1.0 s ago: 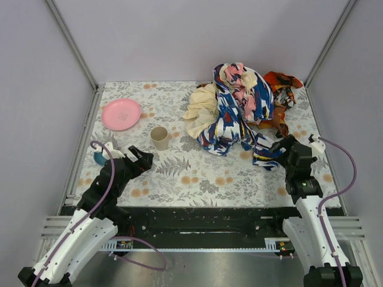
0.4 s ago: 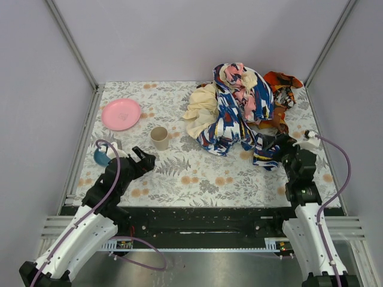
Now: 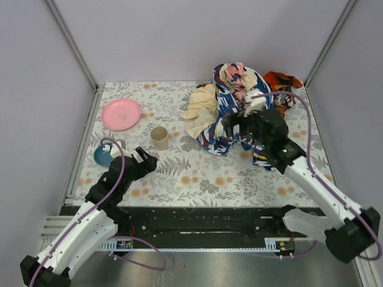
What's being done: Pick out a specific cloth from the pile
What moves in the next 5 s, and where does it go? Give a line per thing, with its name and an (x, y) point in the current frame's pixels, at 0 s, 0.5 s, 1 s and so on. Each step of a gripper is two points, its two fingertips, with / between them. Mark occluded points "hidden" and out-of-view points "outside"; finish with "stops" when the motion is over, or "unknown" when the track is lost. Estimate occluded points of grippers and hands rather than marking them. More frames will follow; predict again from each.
yellow-orange cloth: hidden hidden hidden hidden hidden (241, 122) (240, 122) (239, 122) (239, 122) (239, 124) (213, 128)
blue patterned cloth: (238, 117) (238, 117) (239, 112) (241, 105) (244, 99) (252, 94) (259, 98) (262, 100) stops
cream cloth: (203, 109) (203, 109) (203, 106) (205, 102) (207, 99) (214, 93) (224, 88) (228, 85) (228, 86) (228, 88) (227, 90)
pink patterned cloth: (241, 91) (241, 91) (240, 90) (243, 97) (249, 106) (256, 110) (261, 108) (263, 108) (263, 108) (263, 108) (261, 110)
orange and black patterned cloth: (279, 102) (279, 102) (279, 102) (280, 103) (280, 106) (281, 110) (280, 115) (279, 117) (279, 117) (279, 117) (277, 122)
left gripper: (138, 148)/(156, 159) (138, 149)/(156, 160) (137, 149)/(153, 160) (137, 148)/(153, 160) (138, 147)/(153, 159) (146, 142)/(160, 155) (175, 125)/(186, 144) (219, 105)/(226, 125) (226, 105)/(233, 121) (226, 124)/(227, 127) (210, 114)/(211, 117)
right gripper: (223, 121)/(228, 137) (209, 141)/(212, 149) (208, 136)/(212, 142) (221, 115)/(224, 121) (240, 94)/(242, 100) (263, 81)/(265, 87) (275, 87)/(277, 94) (281, 90)/(283, 97) (281, 91)/(283, 98) (281, 91)/(283, 98) (280, 88)/(281, 100)

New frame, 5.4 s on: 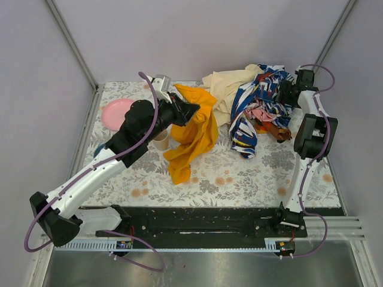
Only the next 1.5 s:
yellow-orange cloth: (193, 132) (197, 142) (202, 156) (205, 171)
left gripper: (198, 106)/(199, 109) (205, 121)/(205, 124) (206, 138)/(206, 141) (204, 151)/(203, 171)
right gripper: (279, 85)/(279, 102) (289, 77)/(284, 99) (283, 105)/(290, 120) (273, 132)/(285, 145)

